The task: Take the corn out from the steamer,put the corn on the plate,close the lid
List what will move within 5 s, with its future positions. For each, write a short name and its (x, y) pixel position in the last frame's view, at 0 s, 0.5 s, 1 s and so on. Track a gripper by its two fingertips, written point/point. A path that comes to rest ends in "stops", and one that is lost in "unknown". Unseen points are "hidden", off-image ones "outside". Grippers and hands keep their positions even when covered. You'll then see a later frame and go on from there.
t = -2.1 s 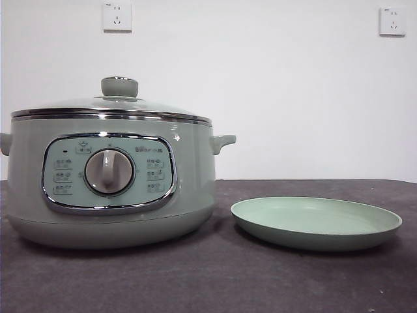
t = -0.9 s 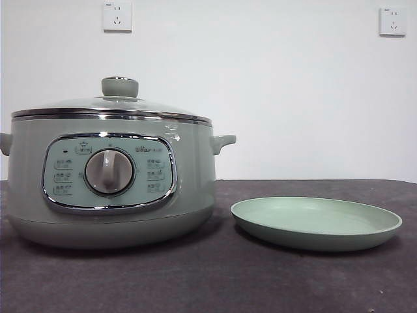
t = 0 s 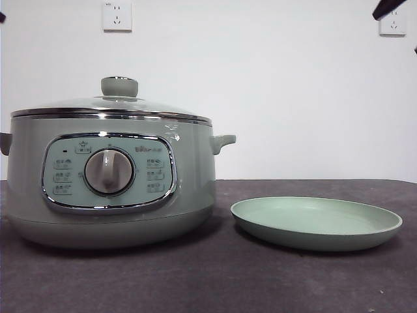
glass steamer lid with knob: (112, 105) (112, 105) (112, 105) (112, 105) (100, 79) (69, 14) hidden hidden hidden hidden hidden
left gripper: (0, 46)/(4, 20) (49, 32)/(86, 1) (92, 62)/(132, 42) (101, 91)/(139, 83) (104, 95)/(136, 90) outside outside outside outside outside outside
right gripper: (375, 18)/(416, 51) (372, 18)/(416, 53) (372, 18)/(416, 53) (372, 18)/(416, 54) (349, 18)/(393, 55) (293, 17)/(333, 59) (201, 12)/(242, 53) (137, 52)/(181, 76) (115, 118)/(161, 128) (116, 167)/(154, 169) (128, 143)/(149, 138)

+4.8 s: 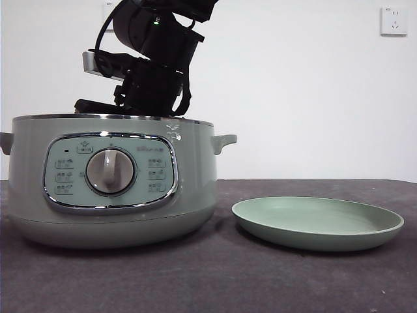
glass steamer lid with knob: hidden hidden (44, 5) (55, 15) (55, 16) (57, 18) (64, 27) (89, 61) (110, 94) (115, 106) (115, 106)
yellow corn cob: hidden (148, 87) (269, 60) (325, 103) (315, 186) (314, 203) (315, 214) stops
left gripper: outside outside outside outside outside outside outside (96, 55)/(131, 55) (104, 79)/(137, 76) (99, 73)/(141, 63) (34, 33)/(76, 18)
right gripper: (125, 175)/(145, 172) (134, 89)/(157, 80) (251, 67)/(272, 54) (303, 114)/(323, 98) (295, 194)/(317, 183) (294, 209)/(318, 198) (291, 202)/(323, 193) (306, 124)/(348, 123) (340, 72)/(383, 73) (355, 66)/(397, 65) (379, 31)/(410, 46)

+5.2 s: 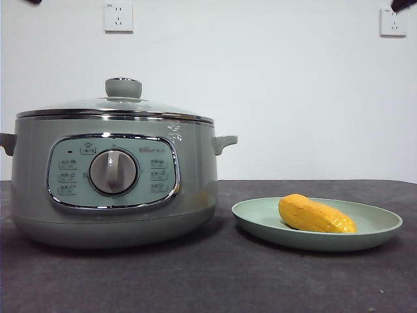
left gripper: (0, 18)/(38, 3) (0, 59)/(5, 38) (0, 72)/(10, 52) outside outside outside outside outside outside outside outside

